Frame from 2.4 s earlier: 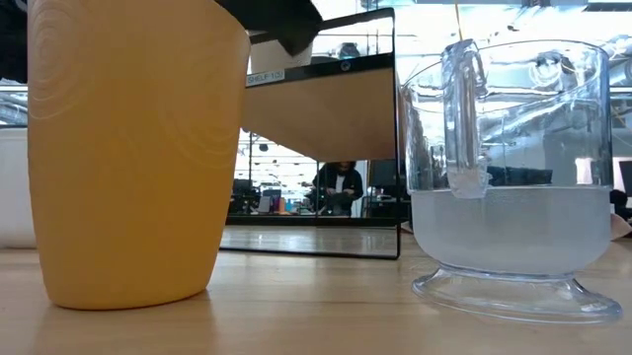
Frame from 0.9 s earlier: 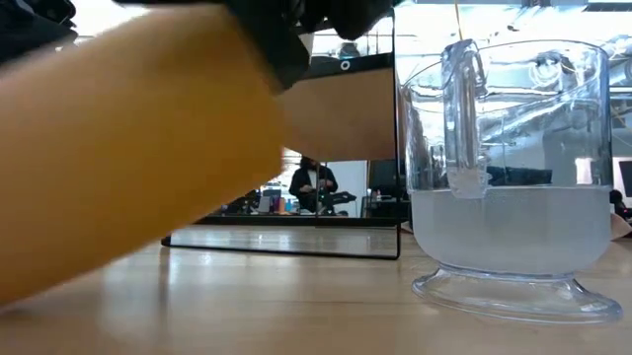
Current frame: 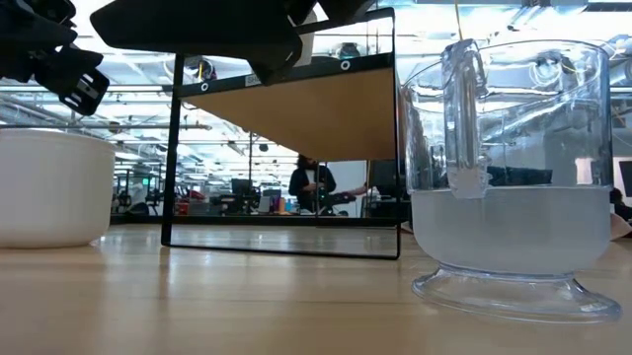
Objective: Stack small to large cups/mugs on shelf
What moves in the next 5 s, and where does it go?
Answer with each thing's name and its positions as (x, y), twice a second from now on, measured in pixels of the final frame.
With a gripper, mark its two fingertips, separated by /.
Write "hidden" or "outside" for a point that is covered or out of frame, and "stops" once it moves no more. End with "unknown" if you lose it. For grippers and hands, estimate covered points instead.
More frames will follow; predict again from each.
clear footed mug: (509, 179) (509, 179) (509, 179) (509, 179) (509, 179) (509, 179) (519, 180) (546, 182) (572, 185) (583, 185) (583, 185)

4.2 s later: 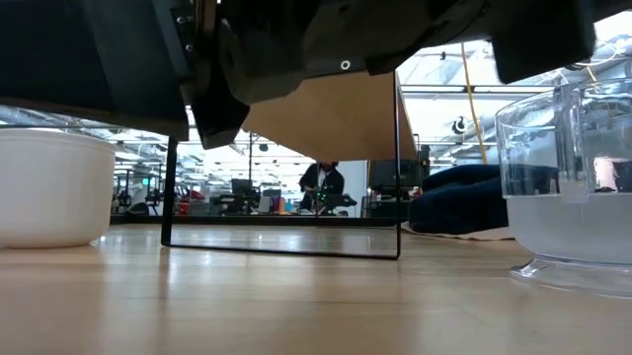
clear footed mug: (583, 185) (583, 185) (583, 185) (551, 192) (497, 203) (489, 209) stops

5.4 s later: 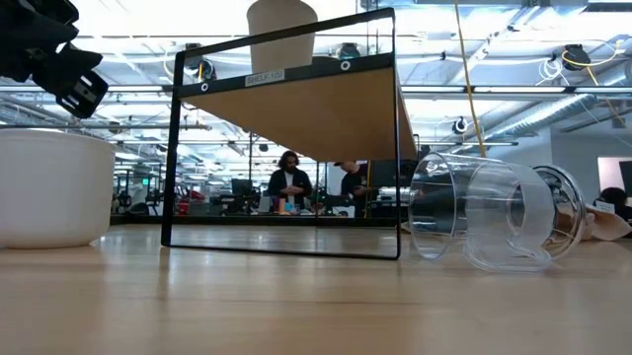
yellow plastic cup: hidden hidden (394, 17) (399, 36) (403, 62) (400, 80) (399, 86) (398, 101) (397, 103) stops
left gripper: (102, 56)/(78, 32) (105, 40)/(79, 15) (119, 31)/(97, 9) (130, 31)/(111, 13) (132, 34)/(114, 16) (132, 34)/(115, 17) (133, 35)/(117, 18) stops
right gripper: outside outside outside (420, 42)/(426, 46) (418, 53)/(424, 56) (411, 71)/(418, 74) (409, 77)/(416, 80) (406, 91)/(413, 93) (405, 93)/(411, 95) stops

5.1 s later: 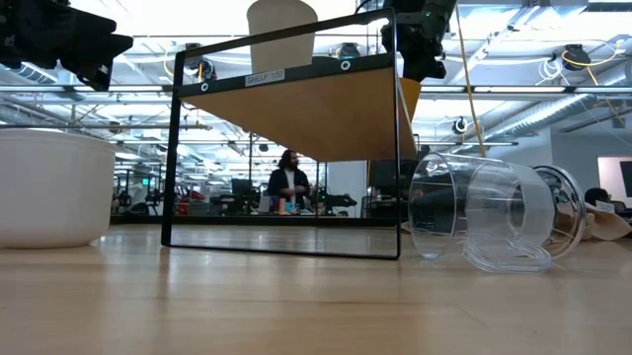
right gripper: (402, 96)/(409, 98) (400, 96)/(407, 98) (400, 97)/(407, 99) (393, 97)/(406, 98) (392, 89)/(406, 90) (398, 9)/(415, 5) outside outside outside outside outside

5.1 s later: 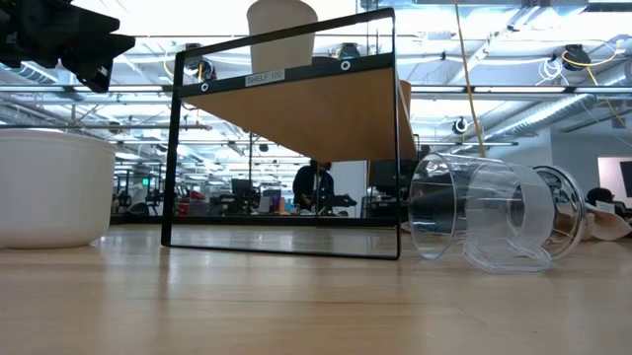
left gripper: (135, 40)/(120, 22) (134, 41)/(118, 23) (133, 42)/(116, 24) (131, 43)/(115, 25) (128, 41)/(109, 22) (124, 39)/(104, 18) (122, 38)/(102, 18) (121, 38)/(100, 18) (118, 37)/(95, 15) stops
right gripper: outside outside outside outside outside (541, 198)/(630, 195) (529, 210)/(612, 211) (513, 225)/(588, 230) (499, 251)/(570, 272) (495, 256)/(564, 279) (505, 258)/(549, 275)

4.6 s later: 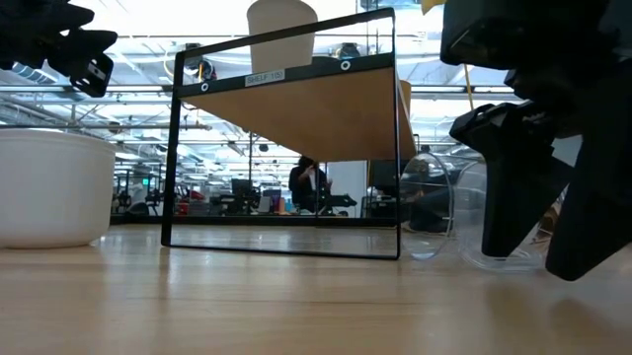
clear footed mug: (483, 210) (487, 210) (489, 210) (490, 210) (489, 210) (490, 210) (491, 210) (503, 207) (509, 204) (519, 204) (550, 209)
right gripper: (495, 256)/(564, 279) (507, 259)/(546, 274) (522, 260)/(558, 274) (527, 260)/(565, 273) (527, 260)/(552, 273) (529, 261)/(550, 273) (530, 261)/(550, 273) (541, 247)/(560, 256) (534, 214)/(553, 220) (525, 177)/(540, 182) (524, 138)/(535, 144)

